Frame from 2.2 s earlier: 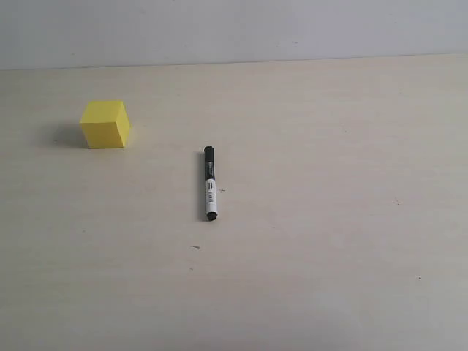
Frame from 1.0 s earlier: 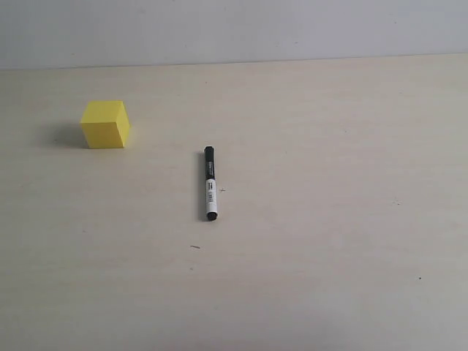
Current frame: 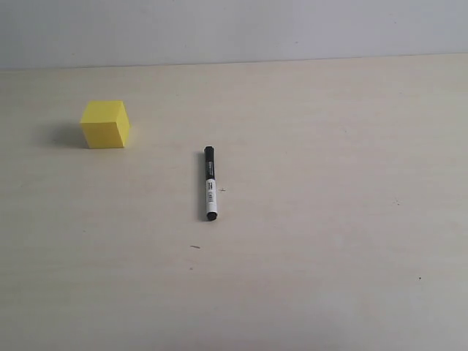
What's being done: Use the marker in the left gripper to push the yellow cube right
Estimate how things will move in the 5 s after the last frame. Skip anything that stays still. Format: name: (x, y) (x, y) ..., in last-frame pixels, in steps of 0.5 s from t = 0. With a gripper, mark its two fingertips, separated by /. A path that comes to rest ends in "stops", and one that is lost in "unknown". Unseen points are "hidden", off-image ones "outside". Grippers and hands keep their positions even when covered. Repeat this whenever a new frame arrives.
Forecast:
black and white marker: (211, 184) (211, 184) (211, 184) (211, 184) (211, 184) (211, 184) (211, 184) (211, 184) (210, 184) (201, 167) (170, 100)
robot's left gripper: outside (65, 28)/(66, 28) outside (88, 82)/(89, 82) (185, 132)/(187, 133) (189, 161)/(226, 169) (194, 177)/(230, 182) (191, 190)/(227, 195) (193, 192)/(228, 197) (203, 190)/(216, 192) (143, 91)/(159, 95)

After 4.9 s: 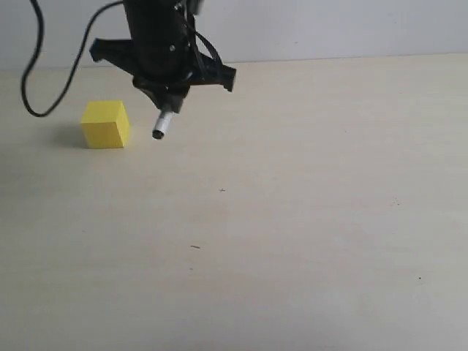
black and white marker: (170, 100) hidden hidden hidden (24, 127) (22, 120) (39, 134) (31, 128) (36, 128) (76, 130) (84, 131)
yellow cube: (105, 124) (105, 124) (105, 124) (105, 124) (105, 124) (105, 124) (105, 124) (105, 124) (106, 124) (129, 124) (143, 124)
robot's left gripper: (163, 104)/(178, 107) outside outside outside (2, 128)/(1, 138) (7, 116)/(4, 127) (24, 132)/(22, 142) (18, 124)/(15, 134) (21, 123)/(18, 133) (62, 126)/(59, 136) (77, 127)/(75, 136)

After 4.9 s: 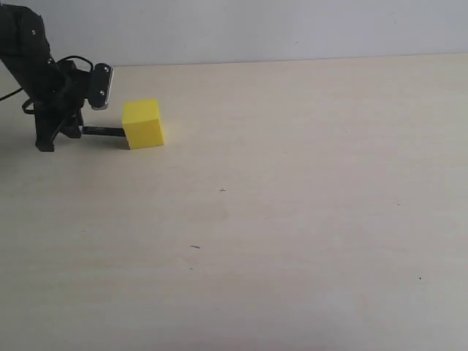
black and white marker: (91, 131) (59, 130) (97, 129) (88, 129) (129, 122) (124, 115) (145, 116) (157, 114) (170, 111) (179, 110) (177, 116)
yellow cube: (143, 124) (147, 124) (164, 122) (167, 121) (191, 121) (191, 121) (214, 118) (223, 118) (233, 117) (240, 117) (245, 117)
robot's left gripper: (78, 127)/(75, 137) (46, 129)/(45, 139) (99, 126)/(97, 136) (78, 129)/(76, 138) (118, 120)/(116, 131) (118, 114)/(117, 124) (136, 115)/(134, 126) (156, 113)/(155, 124) (145, 106)/(144, 117) (166, 107)/(166, 118) (186, 115)/(186, 126)

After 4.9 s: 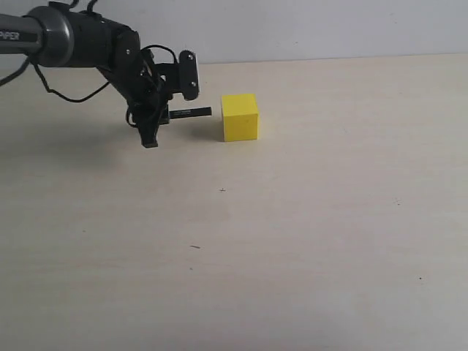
black and white marker: (174, 115) (191, 123) (201, 125) (210, 125) (217, 122) (221, 119) (209, 119) (198, 118) (188, 144) (179, 187) (214, 175)
yellow cube: (240, 117) (266, 118) (283, 119) (296, 119) (302, 119) (308, 118) (315, 118) (321, 118) stops
robot's left gripper: (169, 114)/(170, 125) (185, 123)/(185, 133) (223, 122)/(223, 133) (191, 120)/(191, 131) (243, 124)/(244, 135) (228, 117)/(229, 128) (249, 129)/(251, 139) (205, 128)/(208, 139) (184, 142)/(191, 151) (163, 199)/(175, 208) (197, 203)/(213, 207)

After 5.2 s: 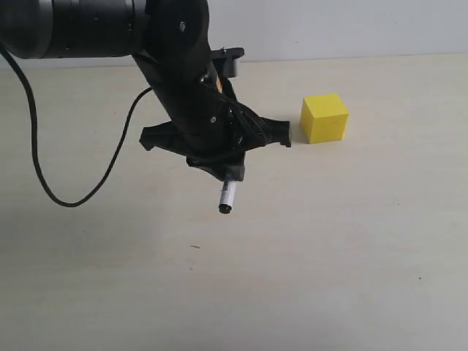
black and white marker: (232, 165) (237, 111) (239, 69) (237, 85) (233, 137) (225, 158) (222, 179) (221, 187) stops
robot's left gripper: (224, 178)/(240, 178) (236, 124)/(253, 123) (237, 59)/(256, 55) (229, 111)/(245, 111) (227, 144)/(242, 144) (224, 178)/(238, 176) (217, 193)/(231, 193) (216, 195)/(235, 194) (210, 183)/(231, 183) (204, 128)/(205, 128) (131, 81)/(131, 81)

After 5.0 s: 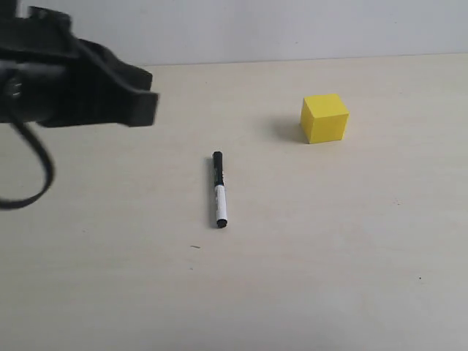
robot's left gripper: (139, 81)/(140, 81) (5, 97)/(6, 97) outside outside outside outside outside outside outside outside outside

